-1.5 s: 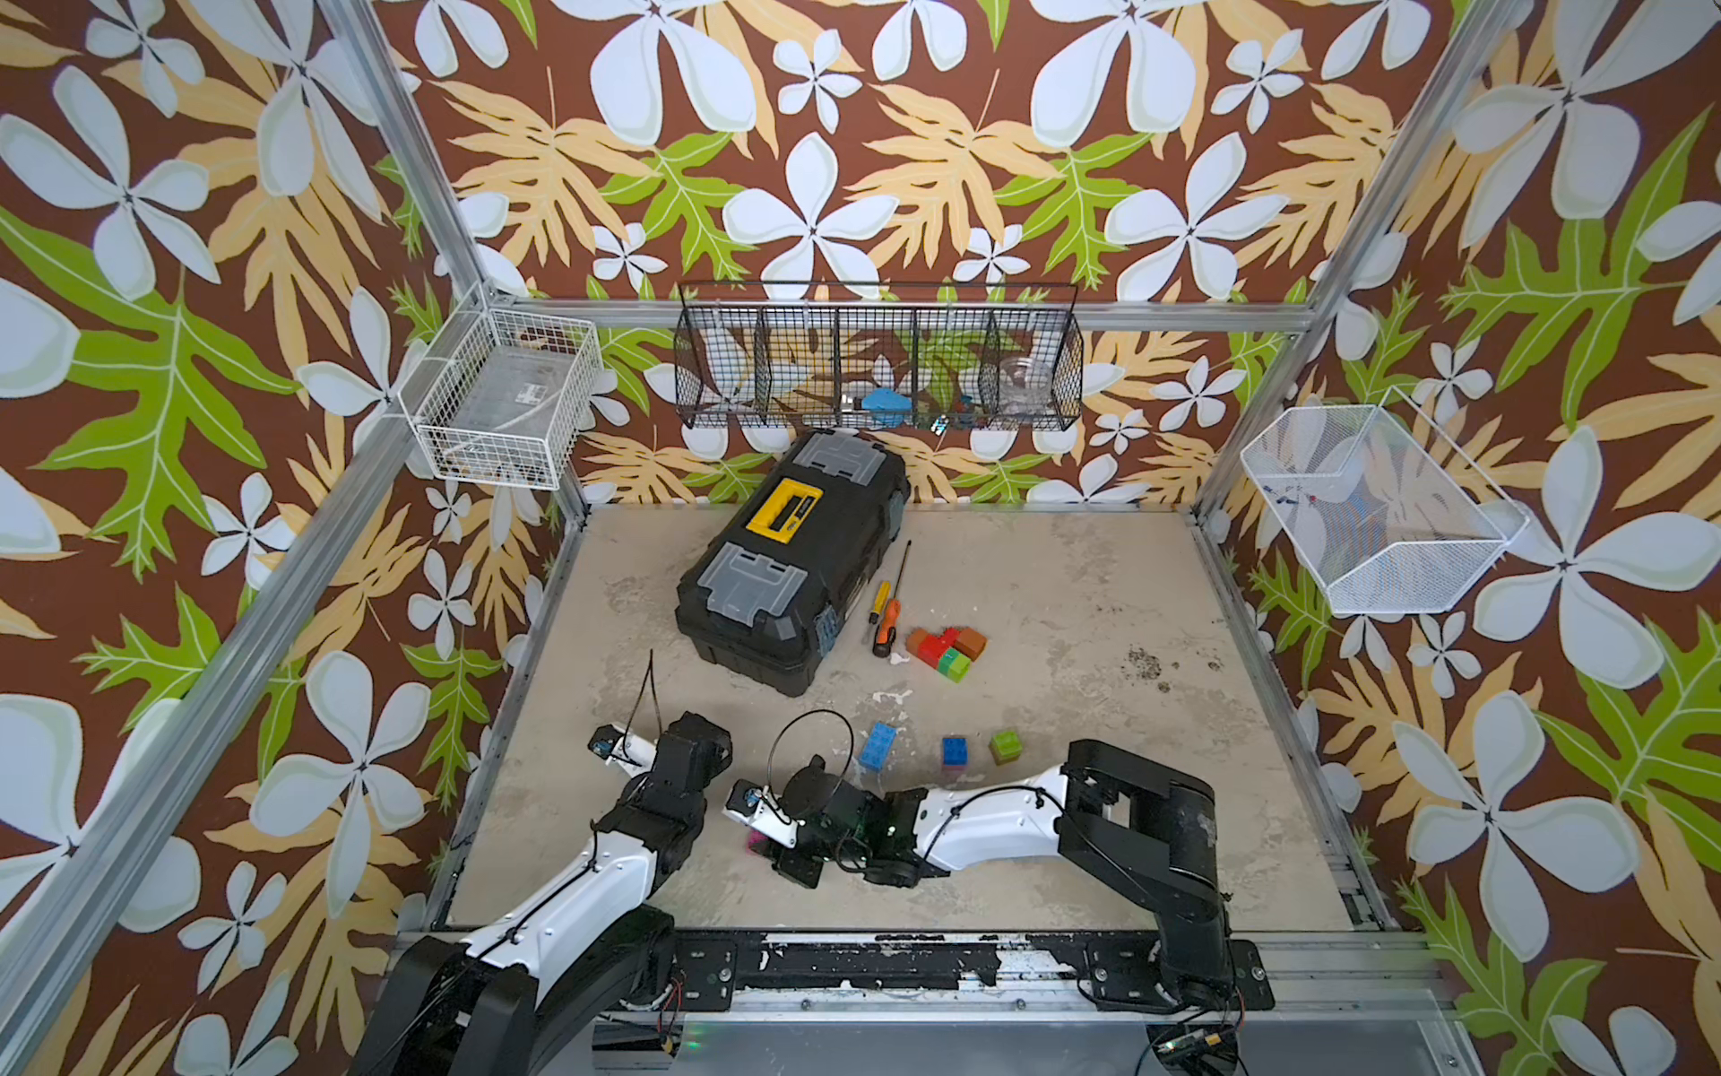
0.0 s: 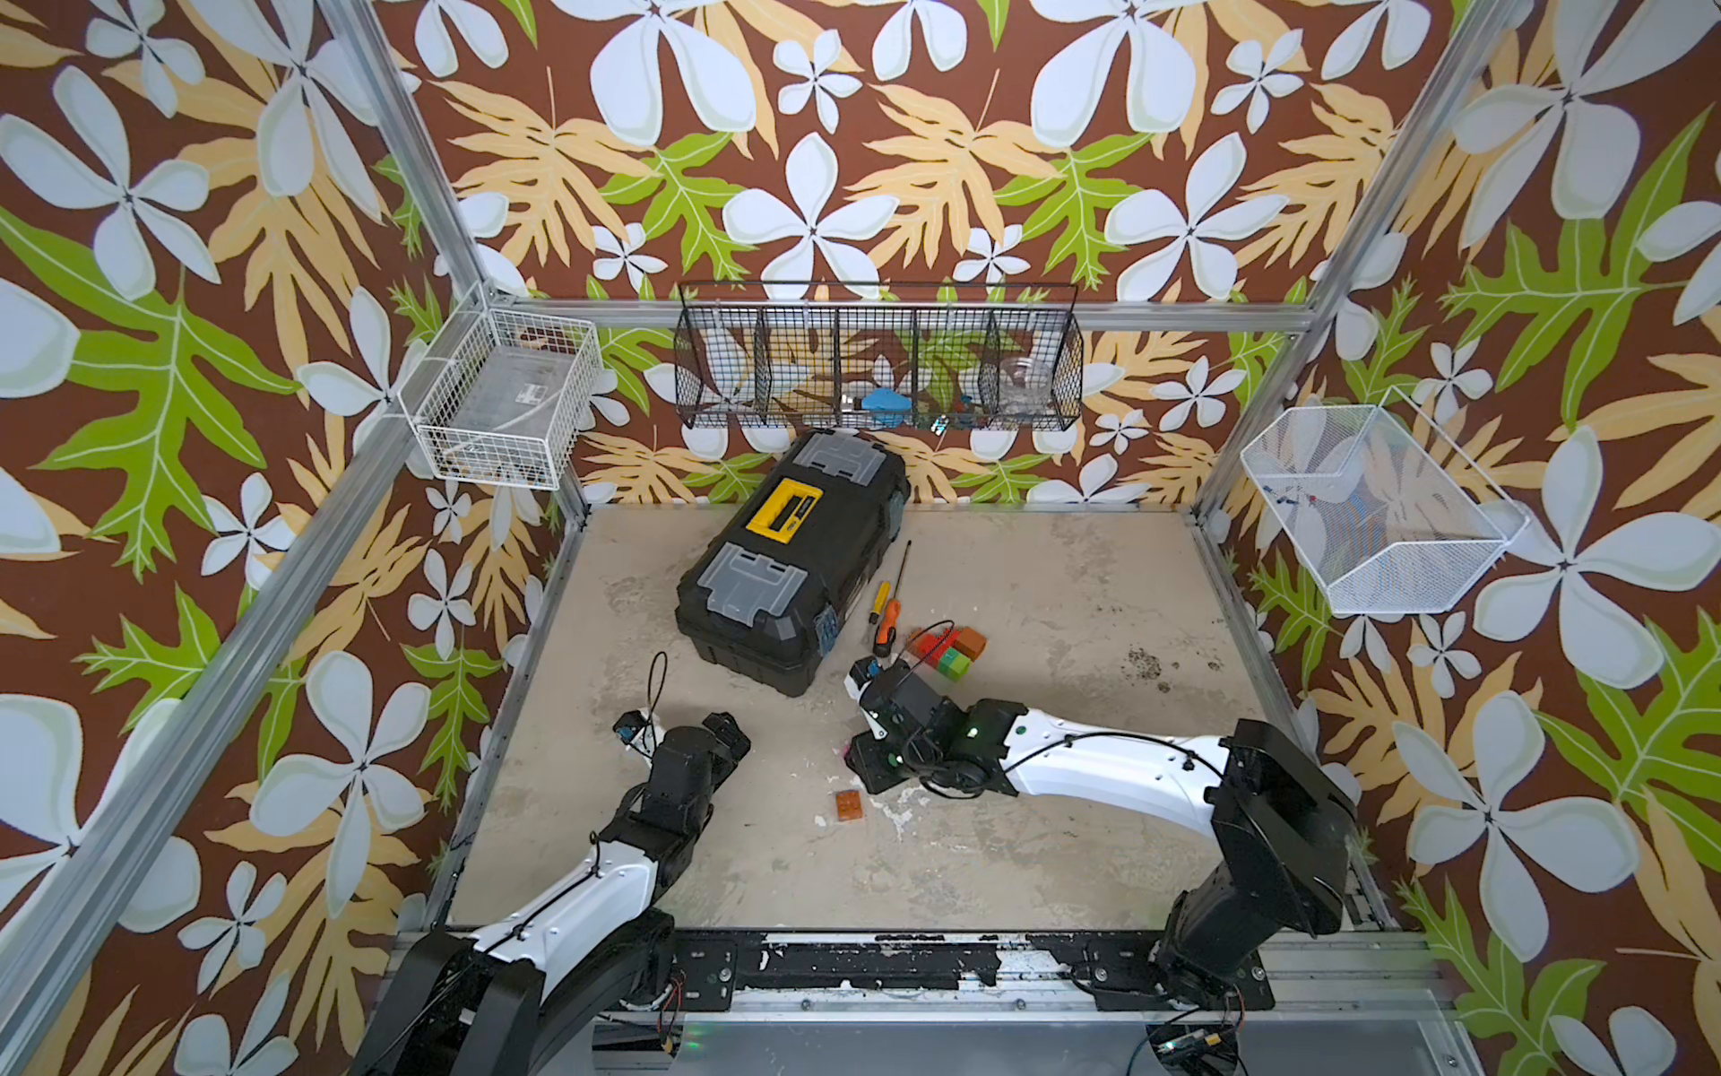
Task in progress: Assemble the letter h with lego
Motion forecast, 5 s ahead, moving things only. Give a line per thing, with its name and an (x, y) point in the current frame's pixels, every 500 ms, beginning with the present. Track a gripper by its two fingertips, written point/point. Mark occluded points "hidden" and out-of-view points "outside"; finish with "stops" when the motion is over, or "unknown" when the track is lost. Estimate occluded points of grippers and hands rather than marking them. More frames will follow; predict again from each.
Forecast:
robot's left gripper: (687, 764)/(728, 718) (718, 753)/(760, 713) (720, 751)/(762, 712) (723, 751)/(767, 713) (727, 754)/(773, 720) (728, 752)/(774, 719) stops
robot's right gripper: (848, 762)/(865, 755) (839, 797)/(859, 793) (881, 804)/(900, 801) (861, 807)/(892, 800) (817, 821)/(848, 816) (823, 817)/(843, 813) (823, 813)/(846, 808) (836, 795)/(856, 788) (879, 809)/(897, 801) (870, 804)/(887, 797) (857, 799)/(876, 795)

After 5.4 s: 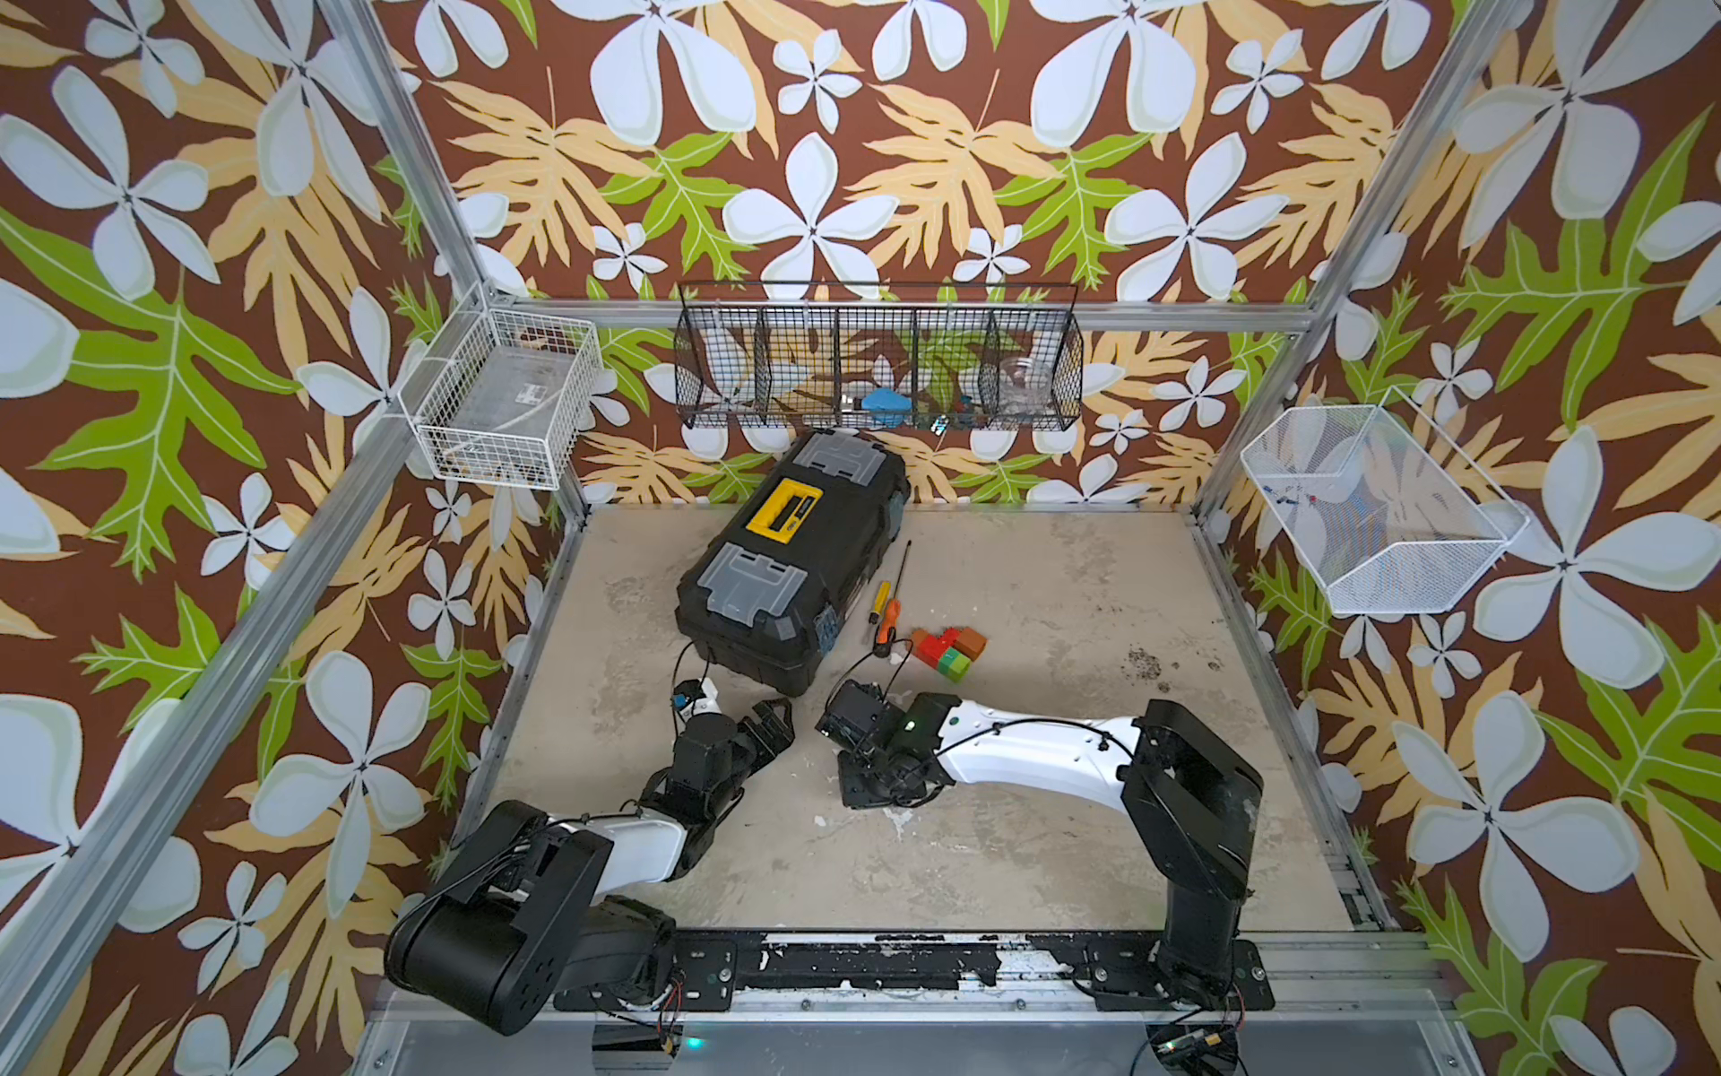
robot's right gripper: (859, 797)/(878, 795) (859, 792)/(879, 792) (862, 795)/(882, 795) (853, 795)/(873, 795) (849, 797)/(869, 797) (844, 798)/(864, 798) (844, 801)/(864, 798) (842, 796)/(862, 791) (902, 769)/(919, 756) (874, 763)/(882, 744) (873, 761)/(881, 742)

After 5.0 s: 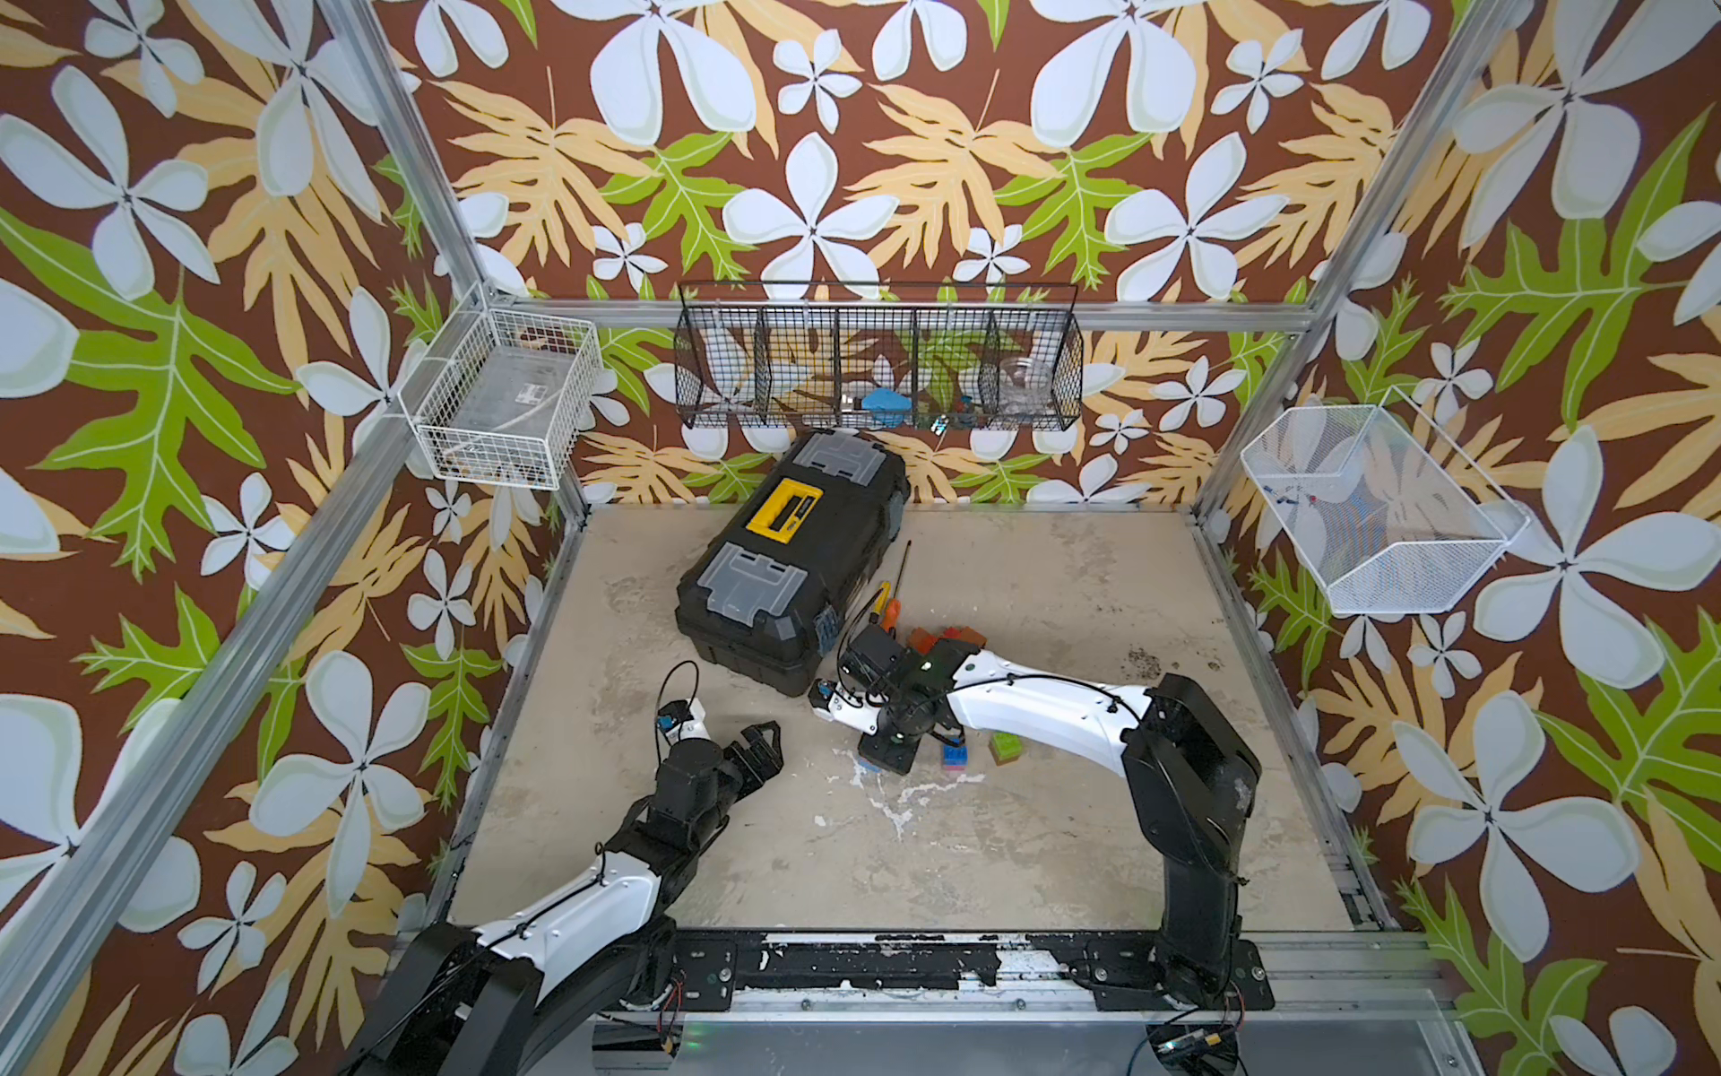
robot's right gripper: (873, 760)/(880, 742) (873, 765)/(881, 748) (859, 756)/(869, 740) (922, 679)/(940, 666) (996, 705)/(1017, 699) (999, 737)/(1017, 729) (1005, 736)/(1023, 728) (1001, 730)/(1020, 724) (1005, 724)/(1024, 718) (1012, 744)/(1030, 738) (1009, 749)/(1027, 743)

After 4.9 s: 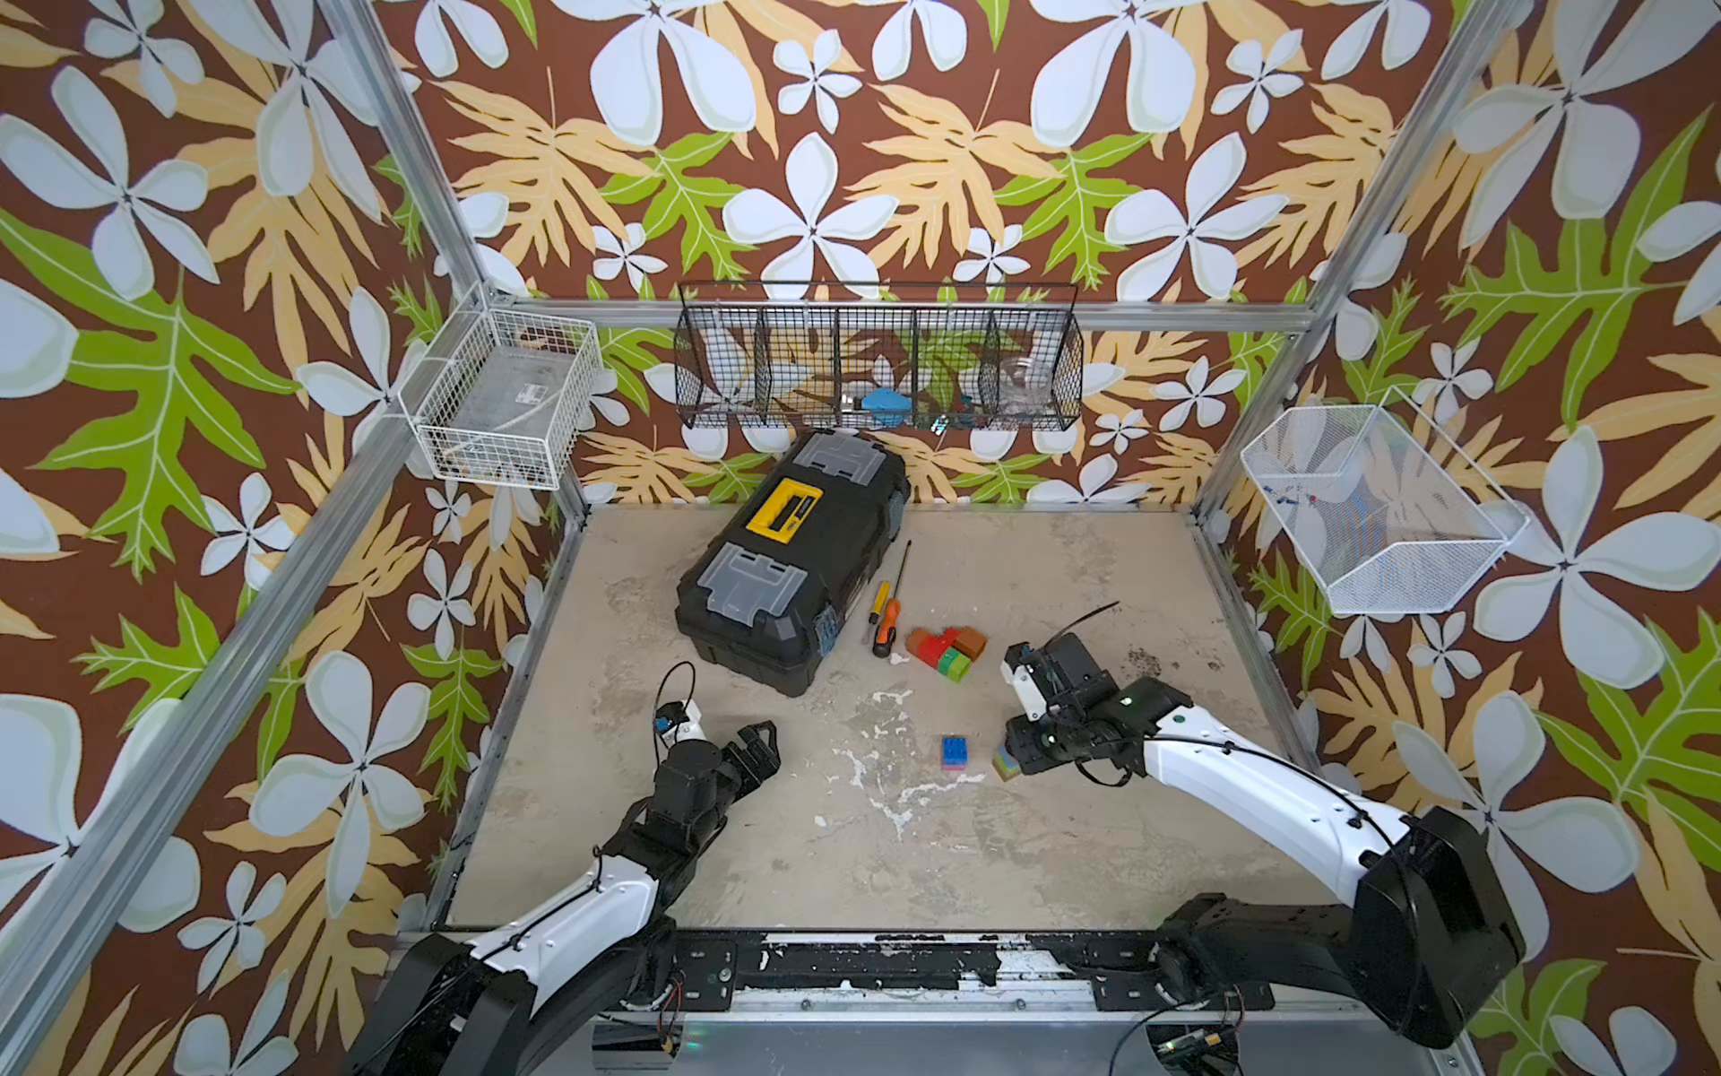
orange lego brick: hidden hidden hidden hidden hidden (984, 739) (974, 767) (984, 767) (994, 767) (1007, 763) (1036, 742)
light blue lego brick: (1008, 753) (1006, 761) (995, 770) (987, 777) (982, 781) (983, 752) (971, 775) (980, 777) (988, 780) (997, 772) (1024, 750)
lime green lego brick: (1008, 764) (1003, 772) (992, 781) (986, 788) (984, 793) (984, 791) (981, 794) (981, 794) (981, 794) (985, 786) (1010, 761)
pink lego brick: hidden hidden hidden hidden hidden hidden hidden hidden (987, 785) (993, 778) (1018, 755)
robot's left gripper: (726, 756)/(771, 726) (729, 759)/(774, 730) (731, 754)/(775, 726) (731, 755)/(775, 727) (732, 755)/(777, 728) (735, 761)/(778, 734) (768, 755)/(815, 741) (772, 753)/(821, 741) (771, 751)/(822, 740) (835, 755)/(884, 789) (881, 760)/(928, 819)
robot's right gripper: (1009, 749)/(1027, 743) (1006, 757)/(1024, 751) (993, 764)/(1010, 757) (977, 775)/(994, 765) (975, 788)/(991, 777) (977, 749)/(992, 732) (964, 777)/(975, 760) (1010, 780)/(1018, 760) (977, 775)/(991, 762) (999, 773)/(1018, 769) (1026, 739)/(1045, 741)

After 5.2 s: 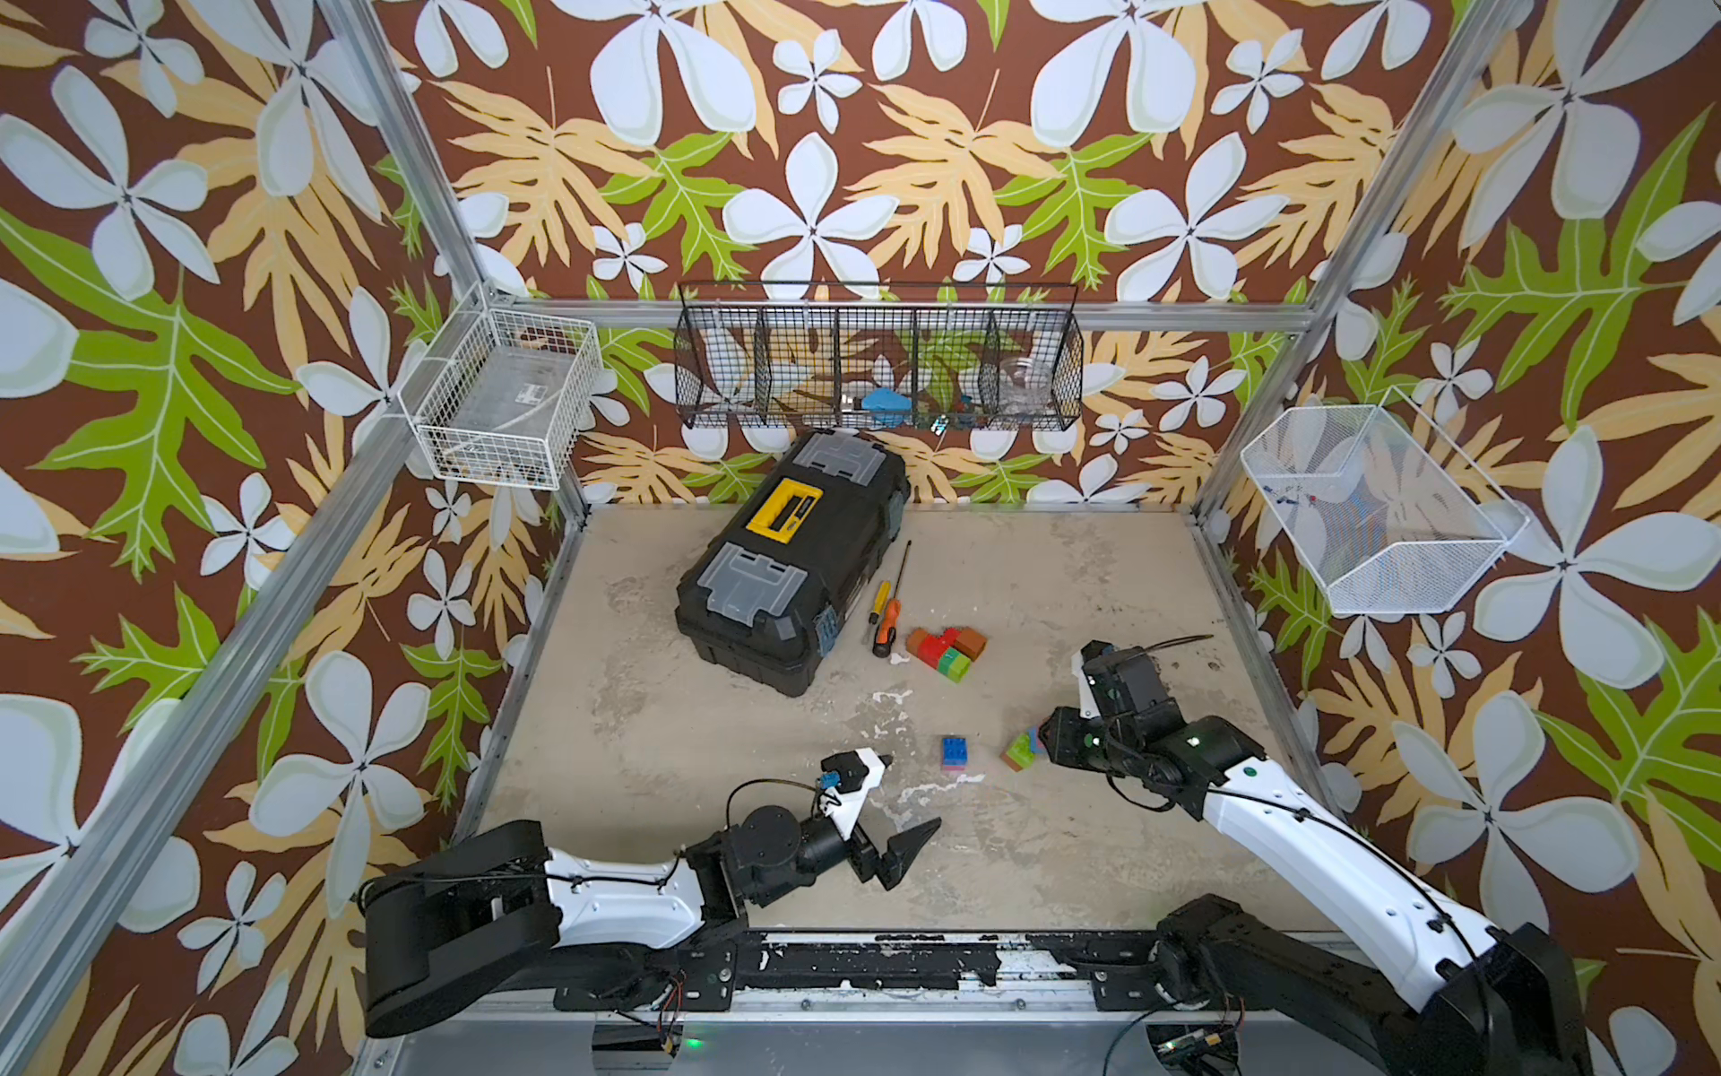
orange lego brick: (1049, 732) (1014, 767) (971, 796) (949, 812) (941, 818) (941, 818) (957, 780) hidden hidden hidden hidden
light blue lego brick: (1035, 740) (1000, 775) (957, 802) (938, 820) (930, 823) (930, 820) (947, 788) hidden hidden hidden hidden
lime green lego brick: (1022, 751) (987, 788) (941, 826) (925, 858) (920, 869) hidden hidden hidden (831, 853) stops
pink lego brick: (1030, 745) (995, 780) (949, 812) (930, 839) (925, 847) (925, 847) (941, 807) hidden hidden hidden (953, 760)
robot's left gripper: (891, 760)/(938, 821) (913, 790)/(955, 863) (898, 799)/(939, 878) (915, 816)/(945, 898) (916, 826)/(938, 887) (925, 841)/(936, 872) (870, 761)/(923, 809) (808, 787)/(871, 795) (823, 758)/(880, 760) (823, 769)/(876, 773) (827, 767)/(878, 773)
robot's right gripper: (1040, 734)/(1060, 737) (1003, 767)/(1022, 767) (960, 802)/(976, 793) (945, 834)/(953, 814) (940, 841)/(945, 820) (937, 841)/(941, 819) (953, 787)/(967, 772) (971, 752)/(990, 749) (966, 746)/(987, 744) (953, 739)/(975, 741) (950, 738)/(972, 739)

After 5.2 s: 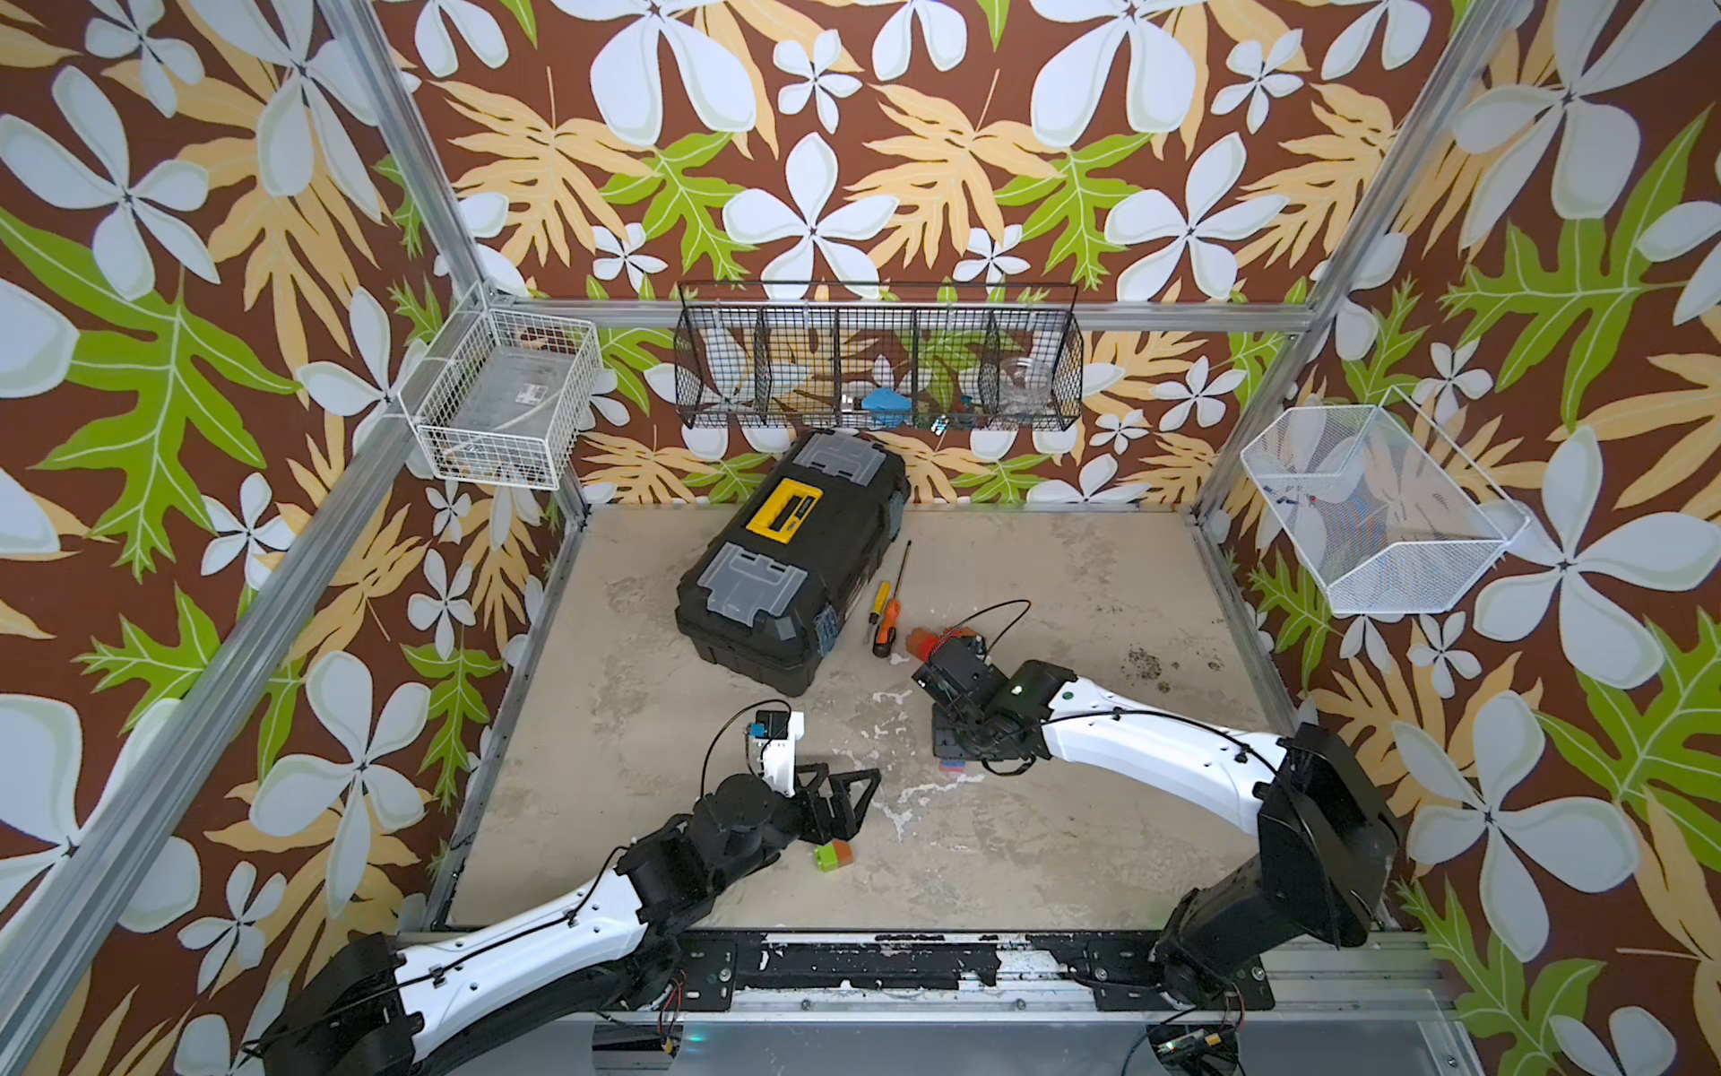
robot's left gripper: (827, 767)/(877, 774) (827, 767)/(877, 774) (826, 768)/(876, 774) (824, 769)/(875, 775) (821, 767)/(871, 771) (819, 770)/(869, 772) (816, 768)/(867, 769) (816, 769)/(867, 770) (816, 769)/(866, 770) (805, 772)/(857, 765) (782, 771)/(832, 742)
robot's right gripper: (947, 737)/(969, 738) (944, 735)/(965, 734) (934, 720)/(954, 717) (932, 721)/(952, 717) (939, 733)/(959, 729) (938, 742)/(967, 736) (937, 733)/(969, 728) (953, 711)/(978, 708) (958, 734)/(981, 730) (951, 710)/(980, 707) (913, 796)/(923, 764)

